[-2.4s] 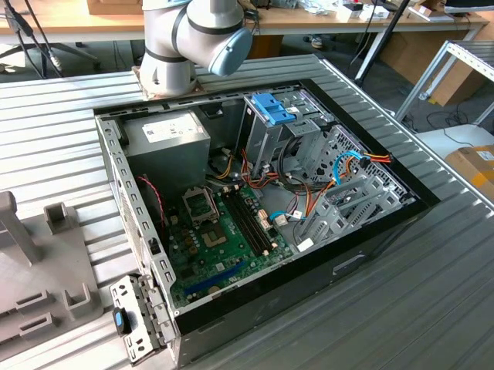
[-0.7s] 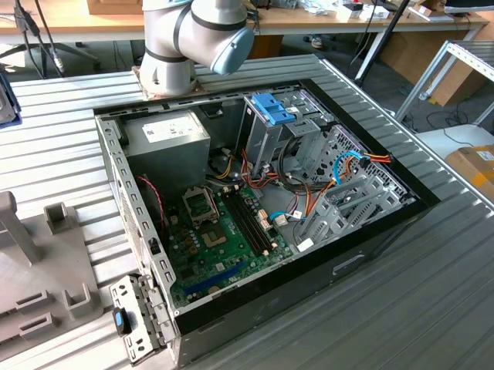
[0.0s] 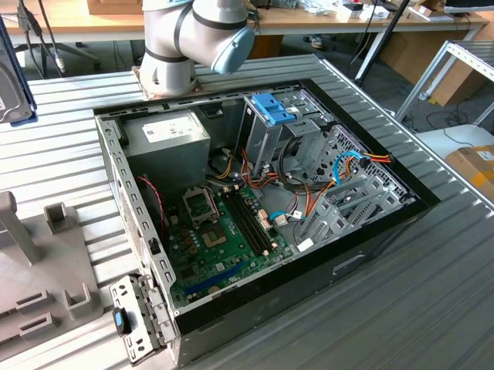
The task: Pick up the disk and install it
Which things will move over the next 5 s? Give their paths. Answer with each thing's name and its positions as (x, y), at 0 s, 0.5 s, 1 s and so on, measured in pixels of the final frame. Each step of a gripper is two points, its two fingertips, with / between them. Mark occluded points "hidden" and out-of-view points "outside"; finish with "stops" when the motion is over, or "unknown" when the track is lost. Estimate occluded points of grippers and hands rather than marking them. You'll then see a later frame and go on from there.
hard disk in blue caddy: (0, 63) (0, 60) (6, 57) (23, 53) (42, 50) (60, 48) (76, 47) (92, 46) (109, 44) (123, 43) (136, 41)
gripper: outside outside outside outside outside outside/(17, 13) outside/(40, 11) outside/(59, 10) outside/(78, 9) outside/(96, 8) outside/(113, 7)

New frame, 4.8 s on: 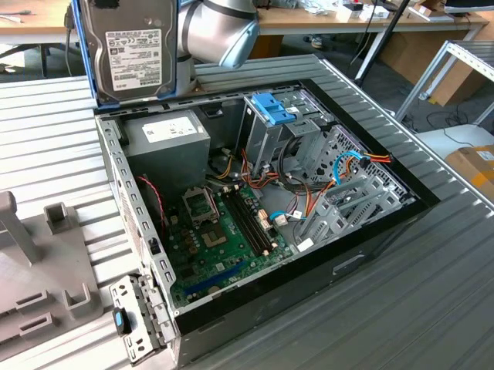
hard disk in blue caddy: (131, 42) (144, 41) (157, 39) (170, 38) (183, 37) (193, 36) (195, 36) (201, 39) (206, 44) (212, 50) (217, 53)
gripper: outside/(107, 8) outside/(122, 7) outside/(136, 6) outside/(153, 6) outside/(170, 5) outside/(180, 4) outside/(181, 5) outside/(186, 8) (182, 1)/(192, 13) (189, 7)/(200, 19) (194, 10)/(205, 22)

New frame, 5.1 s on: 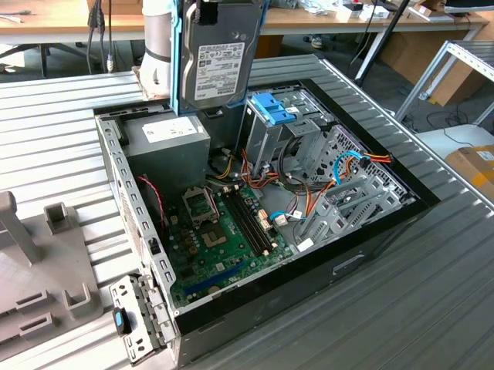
hard disk in blue caddy: (218, 54) (221, 56) (224, 58) (227, 60) (229, 61) (232, 64) (235, 65) (238, 67) (240, 68) (242, 70) (244, 71)
gripper: (195, 11)/(206, 23) (198, 13)/(209, 25) (202, 15)/(213, 28) (204, 16)/(216, 29) (207, 18)/(218, 30) (211, 20)/(222, 33) (214, 22)/(225, 35) (217, 24)/(229, 37) (219, 26)/(231, 39) (222, 27)/(234, 41) (224, 29)/(237, 42)

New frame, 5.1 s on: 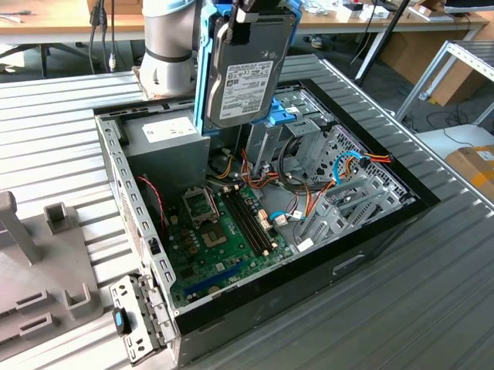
hard disk in blue caddy: (245, 72) (247, 73) (250, 75) (252, 77) (254, 78) (256, 79) (257, 80) (259, 81) (262, 82) (264, 83) (267, 85)
gripper: (225, 29)/(237, 43) (227, 31)/(240, 44) (230, 32)/(243, 46) (232, 34)/(245, 48) (235, 35)/(248, 49) (237, 36)/(250, 50) (239, 37)/(252, 52) (242, 39)/(255, 53) (244, 40)/(258, 55) (245, 41)/(259, 55) (248, 42)/(261, 57)

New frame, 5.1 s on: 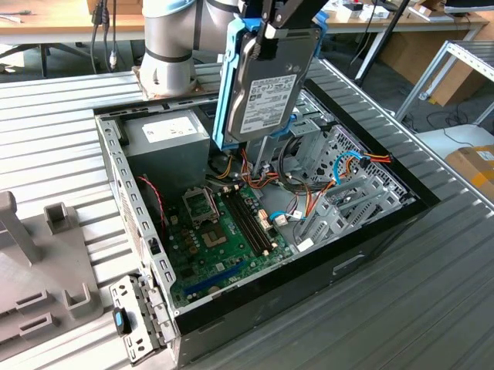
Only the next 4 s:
hard disk in blue caddy: (267, 85) (269, 86) (272, 87) (276, 89) (280, 92) (284, 94) (289, 96) (293, 98) (296, 100)
gripper: (248, 43)/(262, 57) (251, 44)/(265, 59) (254, 45)/(268, 60) (257, 47)/(271, 61) (263, 50)/(278, 65) (268, 52)/(283, 68) (271, 54)/(286, 70) (276, 57)/(292, 73) (279, 58)/(295, 74)

